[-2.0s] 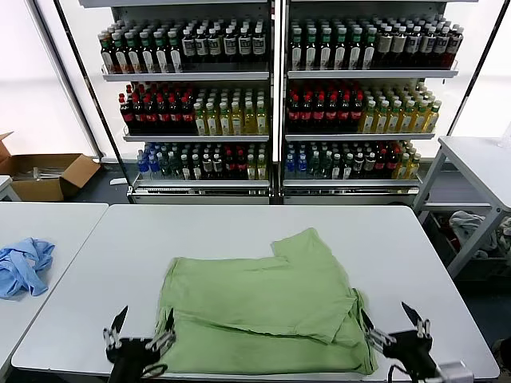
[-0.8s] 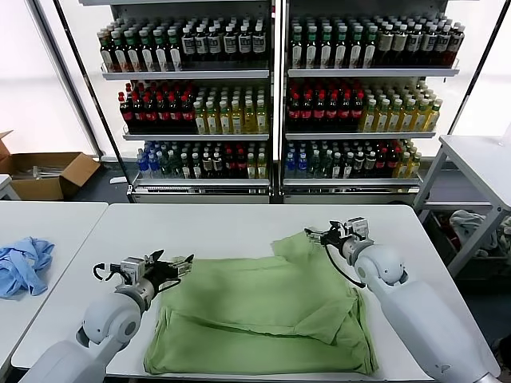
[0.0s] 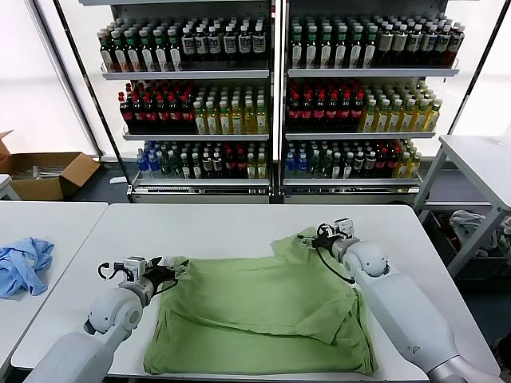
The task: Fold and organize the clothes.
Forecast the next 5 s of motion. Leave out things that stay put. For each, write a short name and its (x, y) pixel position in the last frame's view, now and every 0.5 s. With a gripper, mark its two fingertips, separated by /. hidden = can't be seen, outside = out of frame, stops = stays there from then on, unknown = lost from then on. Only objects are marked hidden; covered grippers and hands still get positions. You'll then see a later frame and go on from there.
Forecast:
green polo shirt: (264, 311) (264, 311) (264, 310) (263, 308) (263, 320) (262, 330) stops
robot's left gripper: (163, 260)/(187, 263) (177, 267)/(185, 268) (181, 261)/(182, 261) (171, 255)/(172, 256) (169, 278)/(171, 279) (171, 293)/(173, 294) (167, 305)/(168, 306) (163, 313)/(170, 315) (144, 299)/(173, 306) (146, 319)/(183, 321) (147, 318)/(181, 314)
robot's right gripper: (321, 232)/(298, 239) (315, 241)/(306, 244) (317, 238)/(316, 239) (328, 229)/(326, 230) (322, 259)/(320, 261) (333, 290)/(331, 291) (355, 298)/(352, 299) (382, 308)/(367, 308) (406, 283)/(368, 281) (399, 281)/(361, 285) (402, 285)/(365, 290)

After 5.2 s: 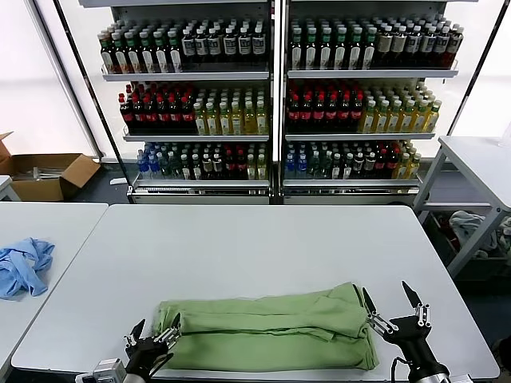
green polo shirt: (263, 332) (264, 332) (266, 331) (222, 320) (145, 304) (166, 306) (184, 310) stops
robot's left gripper: (145, 322)/(179, 316) (151, 330)/(175, 324) (169, 328)/(175, 327) (142, 293)/(144, 292) (60, 264)/(62, 263) (121, 262)/(124, 261) (179, 273)/(181, 273) (205, 291)/(207, 291) (221, 298)/(231, 301) (236, 301)/(265, 312) (163, 276)/(198, 281)
robot's right gripper: (402, 285)/(365, 290) (402, 282)/(364, 288) (402, 279)/(364, 284) (399, 272)/(361, 278) (398, 268)/(360, 274) (399, 268)/(361, 274) (398, 269)/(360, 274) (397, 269)/(359, 274) (395, 269)/(357, 275) (392, 265)/(354, 271) (395, 261)/(357, 267)

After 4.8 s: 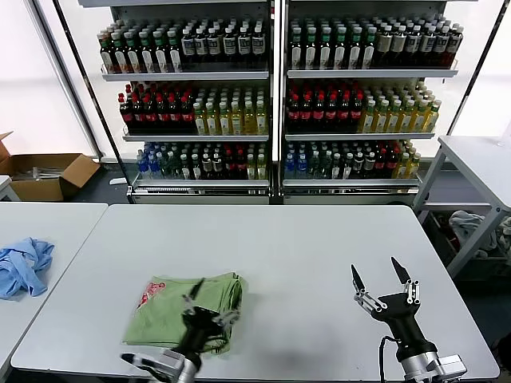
green polo shirt: (186, 313) (186, 313) (187, 313) (191, 313) (191, 310) (135, 295) (78, 291) (145, 290) (178, 292) (183, 293) (183, 293)
robot's left gripper: (203, 281)/(238, 291) (133, 289)/(168, 289) (129, 306)/(161, 302) (153, 307)/(168, 305) (155, 295)/(158, 294) (61, 247)/(65, 246) (99, 264)/(103, 265) (185, 278)/(188, 279) (202, 252)/(222, 258) (154, 240)/(193, 247) (132, 244)/(174, 250)
robot's right gripper: (392, 261)/(354, 267) (396, 262)/(358, 268) (398, 264)/(360, 270) (398, 262)/(360, 268) (392, 257)/(355, 263) (390, 249)/(353, 255) (395, 250)/(357, 255) (395, 251)/(357, 256) (382, 251)/(347, 256) (326, 250)/(296, 253) (258, 276)/(229, 282)

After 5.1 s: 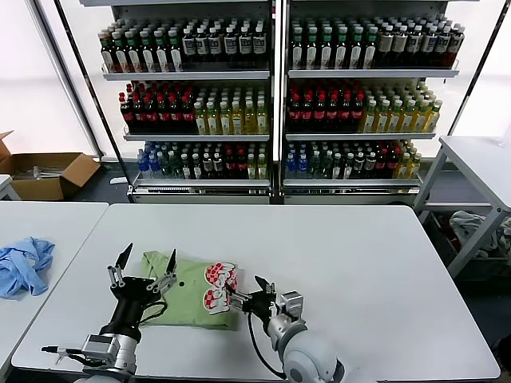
green polo shirt: (183, 293) (183, 293) (184, 291) (185, 290) (225, 284) (259, 280) stops
robot's left gripper: (132, 246)/(173, 251) (128, 250)/(169, 256) (128, 253)/(168, 258) (128, 254)/(169, 259) (127, 257)/(168, 261) (128, 260)/(168, 265) (130, 261)/(170, 265) (135, 262)/(175, 268) (138, 265)/(177, 270) (120, 276)/(160, 278) (115, 291)/(154, 291)
robot's right gripper: (255, 280)/(226, 286) (248, 290)/(219, 296) (239, 291)/(223, 294) (232, 287)/(230, 287) (273, 272)/(271, 272) (315, 273)/(304, 273) (347, 270)/(320, 268) (341, 250)/(309, 252) (392, 253)/(354, 253) (424, 303)/(383, 301) (426, 319)/(384, 319)

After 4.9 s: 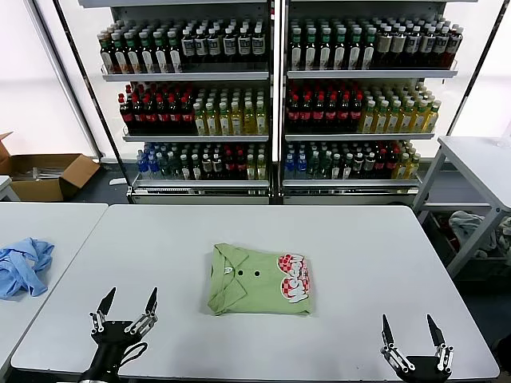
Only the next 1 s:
robot's right gripper: (427, 317)/(385, 316) (423, 322)/(381, 322) (421, 324)/(379, 325)

